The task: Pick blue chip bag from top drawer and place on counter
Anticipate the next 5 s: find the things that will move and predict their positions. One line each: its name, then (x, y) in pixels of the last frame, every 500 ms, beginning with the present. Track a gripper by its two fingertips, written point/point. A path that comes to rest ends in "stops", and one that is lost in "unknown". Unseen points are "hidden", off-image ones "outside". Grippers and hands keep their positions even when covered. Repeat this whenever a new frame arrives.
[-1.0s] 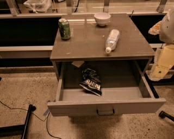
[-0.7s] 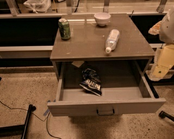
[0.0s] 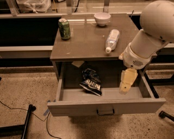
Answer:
robot gripper: (123, 93)/(120, 58) (117, 91)/(115, 58) (101, 87)/(103, 60) (96, 86)/(99, 64) (95, 86)/(99, 68) (91, 88)/(98, 71) (87, 89)/(96, 72) (85, 89)/(95, 73) (82, 89)/(92, 75) (83, 84)/(88, 78) (88, 80)/(90, 77)

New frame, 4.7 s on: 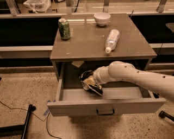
blue chip bag: (91, 82) (94, 81) (96, 78) (98, 72) (106, 67) (119, 56) (126, 44) (130, 32) (124, 33) (119, 41) (117, 43)
clear plastic water bottle: (112, 40) (112, 40) (112, 40) (112, 40) (112, 40) (112, 40) (112, 40) (112, 40) (109, 40) (105, 39) (103, 38)
robot gripper: (84, 82)/(86, 79) (90, 79)/(92, 76) (93, 74)/(94, 72) (97, 69)/(98, 67) (105, 64)/(106, 62) (117, 44)/(118, 41) (127, 30)/(127, 28) (134, 17)/(133, 15) outside outside outside

